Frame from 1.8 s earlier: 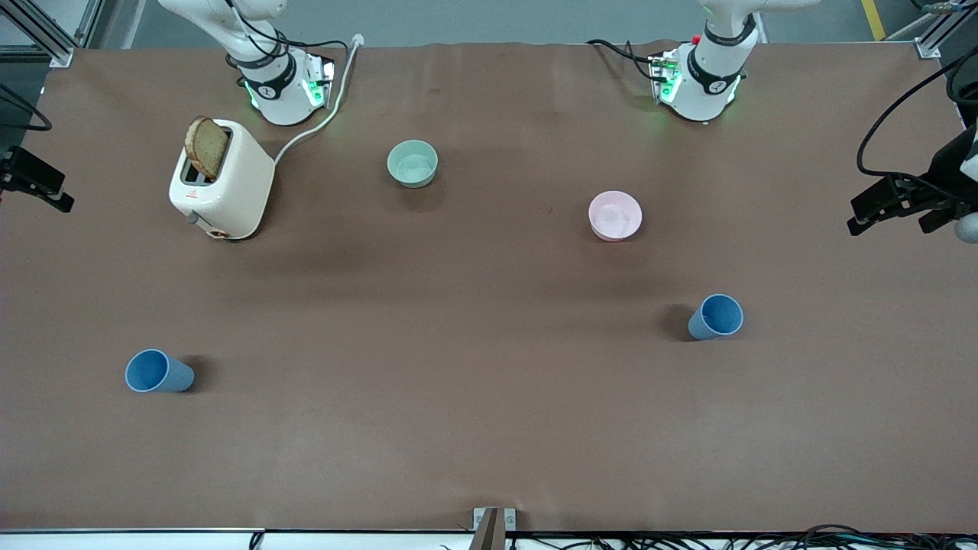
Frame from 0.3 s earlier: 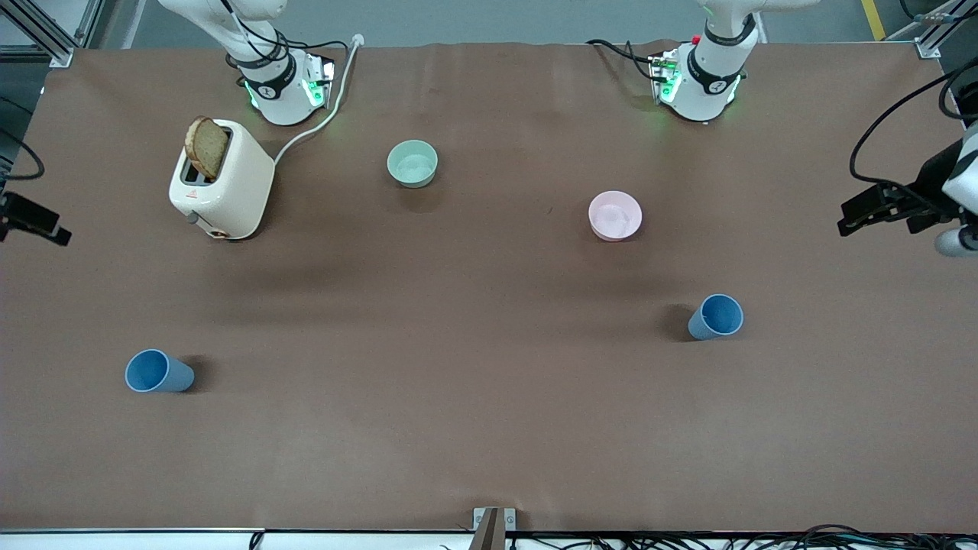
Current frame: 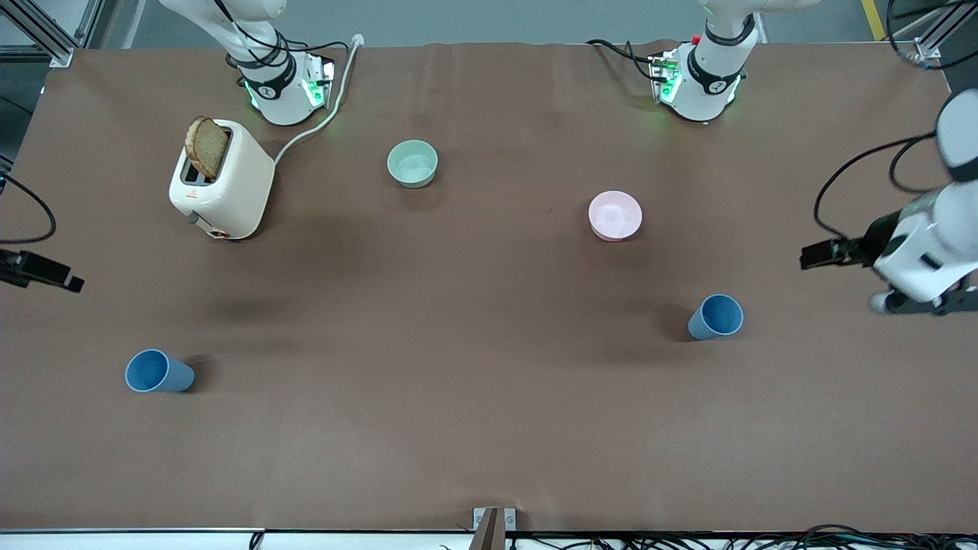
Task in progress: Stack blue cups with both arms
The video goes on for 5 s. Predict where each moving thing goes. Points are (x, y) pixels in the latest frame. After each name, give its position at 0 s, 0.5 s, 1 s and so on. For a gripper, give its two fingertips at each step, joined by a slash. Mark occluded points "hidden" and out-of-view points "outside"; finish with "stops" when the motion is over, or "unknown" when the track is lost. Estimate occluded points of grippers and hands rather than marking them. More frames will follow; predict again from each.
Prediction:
blue cup: (159, 371) (159, 371) (159, 371) (158, 370) (155, 372) (105, 359) (70, 304) (81, 248) (104, 224) stops
blue cup: (715, 318) (715, 318) (715, 318) (715, 318) (715, 318) (722, 322) (706, 331) hidden hidden hidden (474, 272)
robot's left gripper: (805, 264)/(861, 261) (755, 310)/(803, 309) (733, 306)/(778, 306) (722, 314)/(764, 313) (725, 316)/(754, 315) (738, 318)/(741, 318) (742, 340)/(745, 340) (584, 298)/(587, 299) (516, 280)/(518, 281) (493, 278)/(495, 280) (475, 271)/(497, 289)
robot's right gripper: (30, 281)/(79, 286) (64, 341)/(105, 344) (102, 362)/(137, 363) (127, 366)/(147, 367) (137, 372)/(140, 372) (76, 372)/(78, 372) (42, 304)/(45, 304) (47, 240)/(50, 240) (81, 229)/(84, 228) stops

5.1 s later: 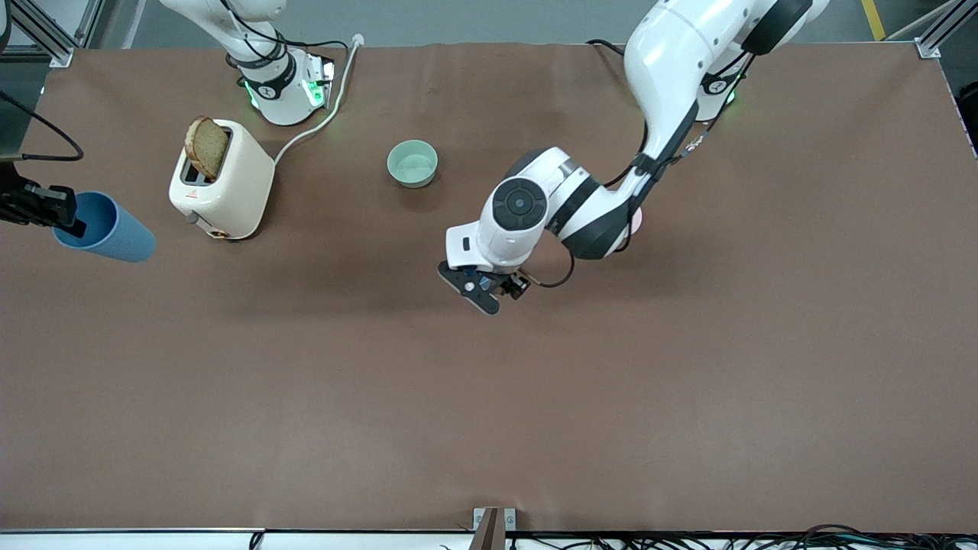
blue cup: (104, 228) (145, 239) (303, 240) (401, 258) (448, 258) (461, 253) (468, 260) (471, 264) stops
robot's left gripper: (476, 267)/(504, 290) (564, 294)/(612, 316) (719, 339)/(774, 345) (835, 321)/(899, 316) (880, 273)/(942, 265) (858, 257)/(918, 251) (855, 260)/(915, 254) stops
robot's right gripper: (79, 231)/(82, 231) (109, 240)/(112, 240) (277, 244)/(279, 244) (388, 262)/(390, 262) (431, 264)/(433, 263) (447, 253)/(449, 253) (444, 259)/(448, 258) (425, 269)/(459, 267) (280, 271)/(331, 275) (113, 258)/(171, 267) outside/(60, 214)

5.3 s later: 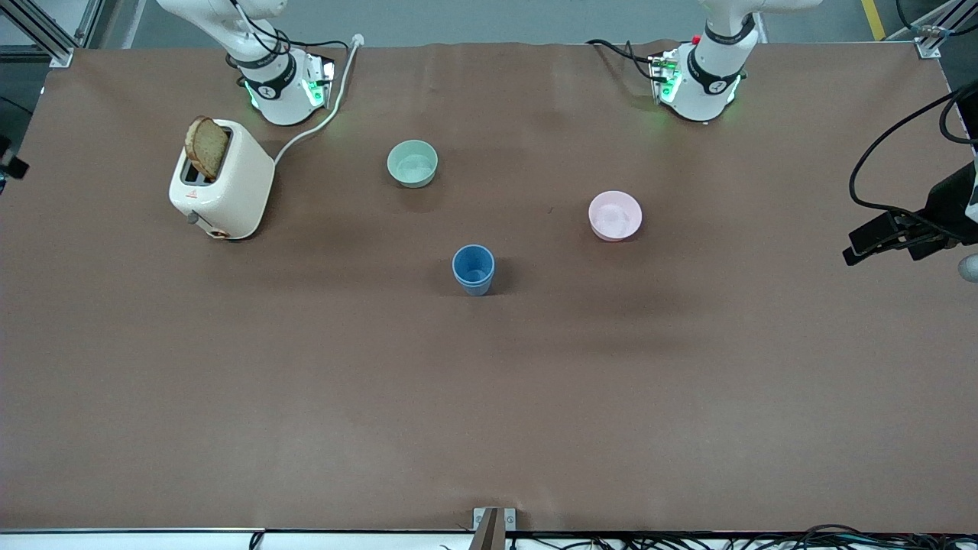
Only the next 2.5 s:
robot's left gripper: (849, 260)/(909, 255) (862, 252)/(926, 246) (858, 240)/(921, 236) (860, 235)/(924, 230) (856, 234)/(921, 230) (852, 234)/(916, 230)
robot's right gripper: outside/(22, 171) outside/(8, 143) outside/(21, 144) outside/(32, 151) outside/(36, 164) outside/(33, 167)

